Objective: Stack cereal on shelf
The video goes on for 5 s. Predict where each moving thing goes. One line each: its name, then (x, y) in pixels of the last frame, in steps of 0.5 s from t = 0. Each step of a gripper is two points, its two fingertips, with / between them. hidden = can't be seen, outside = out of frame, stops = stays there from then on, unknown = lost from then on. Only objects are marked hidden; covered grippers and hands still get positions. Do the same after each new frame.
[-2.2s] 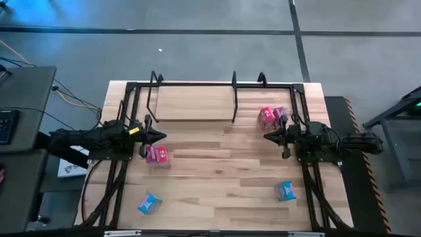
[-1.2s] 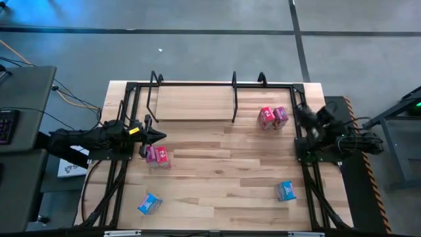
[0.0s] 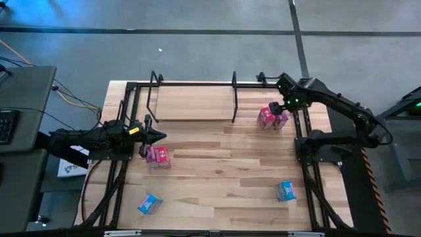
purple cereal box: (280, 118) (280, 118) (281, 118) (268, 104) (245, 80) (219, 88) (219, 89) (220, 90) (220, 91) (220, 89) (221, 87)
robot's right gripper: (276, 113)/(289, 110) (275, 116)/(287, 113) (278, 117)/(286, 115) (281, 112)/(286, 111) (254, 71)/(258, 70) (221, 88)/(223, 84) (219, 92)/(221, 88) (219, 92)/(222, 88) (219, 94)/(222, 86) (222, 91)/(222, 83) (222, 92)/(223, 84)

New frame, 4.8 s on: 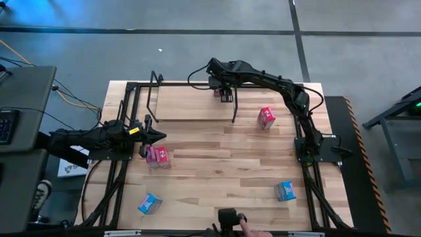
robot's right gripper: (223, 90)/(223, 82) (223, 91)/(223, 82) (222, 85)/(224, 76) (245, 106)/(249, 99) (279, 148)/(287, 147) (287, 175)/(295, 171) (294, 190)/(302, 185) (288, 188)/(295, 185) (284, 186)/(294, 183) (287, 190)/(298, 187) (284, 188)/(296, 186)

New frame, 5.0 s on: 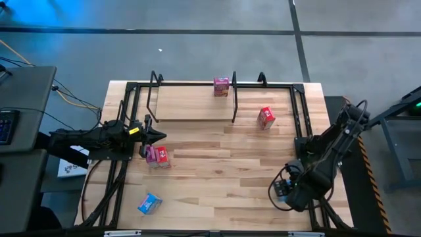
blue cereal box: (285, 191) (285, 191) (283, 191) (281, 189) (272, 186) (223, 147) (209, 121) (204, 103) (204, 102) (204, 101) (199, 98)
robot's right gripper: (284, 188)/(296, 186) (280, 188)/(293, 186) (281, 189)/(293, 187) (282, 188)/(289, 187) (270, 183)/(273, 181) (222, 150)/(224, 147) (200, 108)/(203, 105) (205, 101)/(208, 99) (207, 100)/(210, 98) (204, 103)/(208, 99) (201, 101)/(207, 95)

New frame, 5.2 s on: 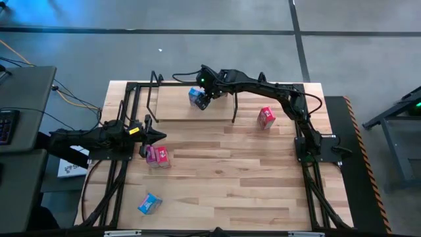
robot's right gripper: (201, 99)/(207, 93) (199, 107)/(204, 100) (198, 110)/(198, 110) (199, 104)/(199, 104) (203, 101)/(203, 101) (200, 107)/(200, 107) (202, 109)/(202, 109) (201, 104)/(201, 104) (194, 108)/(194, 108) (191, 103)/(191, 103) (187, 99)/(187, 99)

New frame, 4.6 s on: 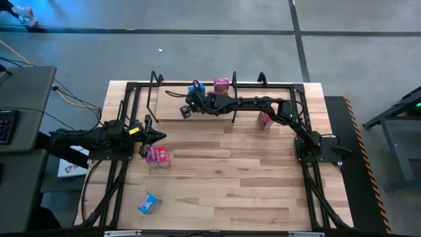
robot's right gripper: (191, 103)/(191, 103) (187, 99)/(187, 99) (189, 116)/(189, 116) (197, 109)/(197, 109) (195, 102)/(195, 102) (192, 98)/(192, 98) (193, 94)/(193, 94) (194, 100)/(194, 100) (196, 113)/(196, 113) (215, 131)/(215, 131) (231, 133)/(231, 133)

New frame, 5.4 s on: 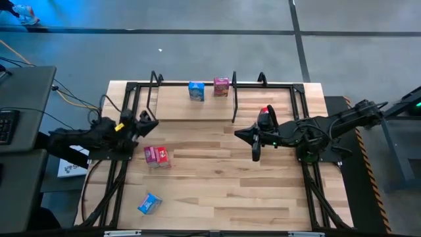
robot's left gripper: (159, 123)/(159, 123) (167, 120)/(164, 125) (171, 124)/(169, 130) (148, 162)/(153, 169) (138, 197)/(146, 203) (142, 198)/(150, 205) (141, 196)/(150, 205) (142, 197)/(152, 208) (142, 200)/(153, 209) (144, 200)/(152, 207) (149, 198)/(151, 202)

